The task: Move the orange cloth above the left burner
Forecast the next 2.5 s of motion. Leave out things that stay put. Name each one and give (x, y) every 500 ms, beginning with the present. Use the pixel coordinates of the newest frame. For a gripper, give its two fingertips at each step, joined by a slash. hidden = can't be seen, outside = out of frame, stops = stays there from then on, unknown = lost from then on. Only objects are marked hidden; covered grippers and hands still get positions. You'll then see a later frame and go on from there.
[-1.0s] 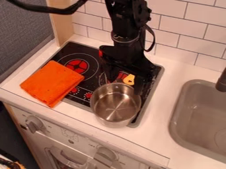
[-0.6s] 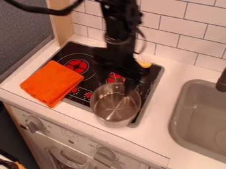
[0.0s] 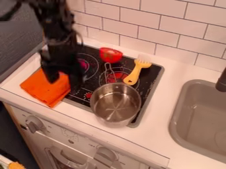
orange folded cloth: (52, 83) (53, 81) (57, 73) (61, 66) (72, 55) (84, 54)
black robot gripper: (52, 83)/(75, 90) (41, 82)/(62, 89) (43, 73)/(64, 79) (46, 65)/(66, 69) (58, 54)/(77, 58) (71, 49)/(90, 53)

